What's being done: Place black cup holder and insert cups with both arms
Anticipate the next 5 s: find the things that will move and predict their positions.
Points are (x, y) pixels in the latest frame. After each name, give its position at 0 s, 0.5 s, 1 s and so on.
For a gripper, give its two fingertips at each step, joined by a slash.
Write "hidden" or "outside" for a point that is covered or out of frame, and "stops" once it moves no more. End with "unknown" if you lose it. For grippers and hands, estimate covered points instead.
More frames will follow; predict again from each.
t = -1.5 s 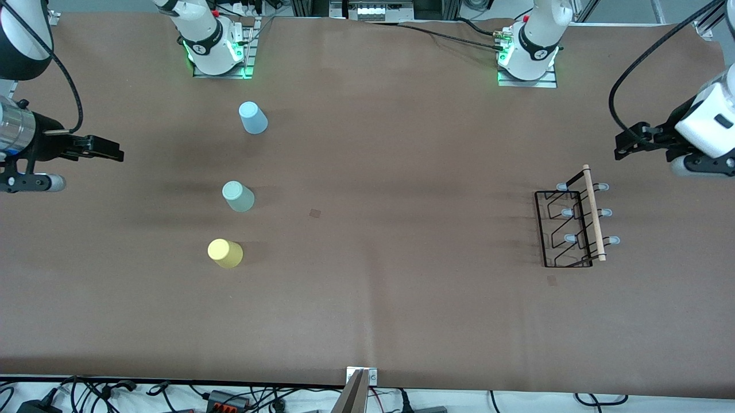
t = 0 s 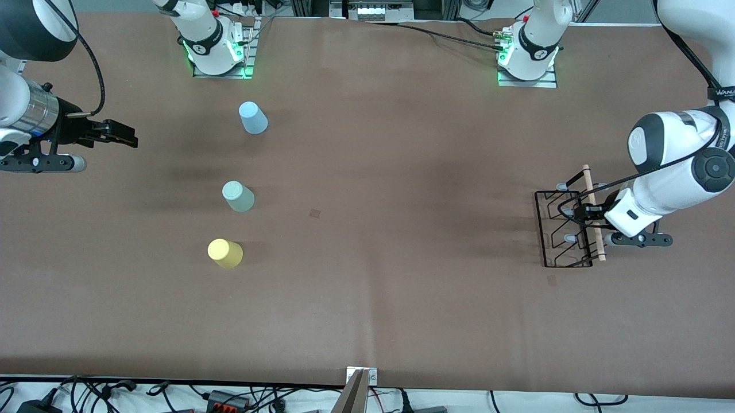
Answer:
black wire cup holder with wooden handle: (572, 221) (572, 221) (572, 221) (568, 222) (563, 223) (474, 206) (395, 196) (378, 198) stops
robot's left gripper: (578, 220)/(607, 221) (589, 219)/(599, 220) (588, 218)/(597, 218) (590, 218)/(596, 218) (574, 216)/(581, 217) (484, 196)/(490, 197) (401, 180)/(407, 181) (373, 187)/(379, 188) (372, 189)/(378, 190) (364, 191)/(385, 194) (400, 188)/(441, 193)
robot's right gripper: (94, 144)/(135, 144) (95, 144)/(135, 144) (96, 144)/(135, 144) (96, 144)/(136, 144) (97, 144)/(137, 143) (100, 146)/(139, 145) (161, 173)/(196, 174) (193, 186)/(224, 187) (204, 192)/(234, 193) (215, 191)/(245, 193) (220, 193)/(249, 194)

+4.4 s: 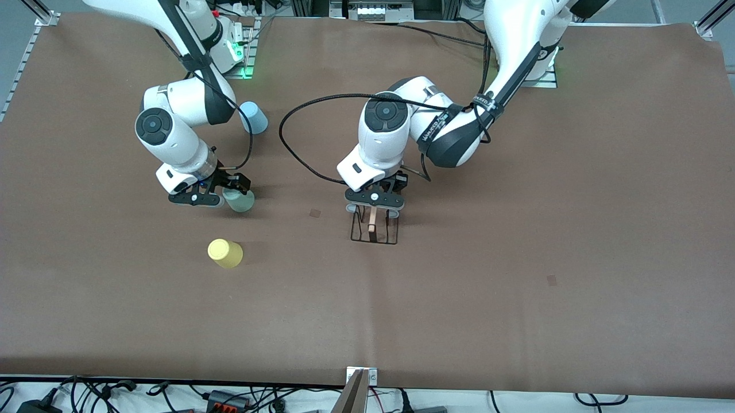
pale green cup: (238, 196) (238, 196) (238, 195) (238, 193) (261, 182) (307, 162) (348, 145) (356, 150) (357, 167) stops
robot's left gripper: (367, 190)/(382, 192) (383, 188)/(422, 194) (466, 183)/(511, 188) (567, 189)/(617, 191) (635, 165)/(686, 167) (632, 144)/(682, 146) stops
robot's right gripper: (214, 190)/(244, 192) (219, 193)/(249, 194) (225, 194)/(247, 195) (225, 195)/(246, 196) (243, 161)/(265, 166) (307, 129)/(328, 138) (337, 136)/(357, 145) (345, 139)/(364, 147) (342, 142)/(368, 153) (319, 149)/(349, 160) (206, 190)/(241, 192)

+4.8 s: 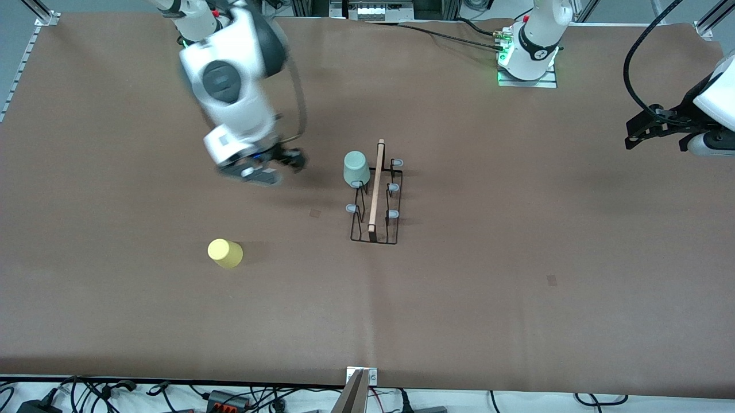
yellow cup: (225, 254) (225, 254) (225, 254) (225, 254) (225, 254) (226, 255) (230, 242) (267, 215) (330, 201) (343, 206) (350, 213)
robot's right gripper: (260, 163)/(294, 170) (188, 213)/(222, 212) (200, 237)/(233, 234) (204, 248)/(236, 245) (205, 253)/(237, 250) (211, 257)/(235, 255) (209, 251)/(231, 249) (250, 213)/(273, 218) (317, 196)/(340, 202) (332, 198)/(354, 204) (333, 198)/(362, 206)

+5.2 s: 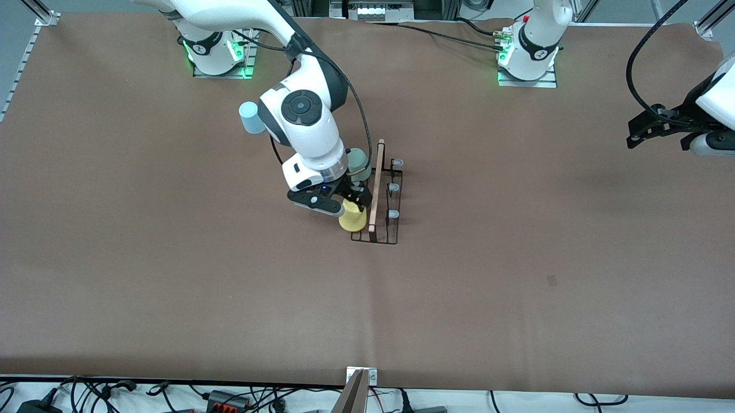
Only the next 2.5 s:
robot's right gripper: (330, 200)/(361, 208) (220, 199)/(257, 208) (64, 176)/(107, 184) (37, 138)/(79, 147) (48, 145)/(92, 149) (51, 150)/(95, 153)

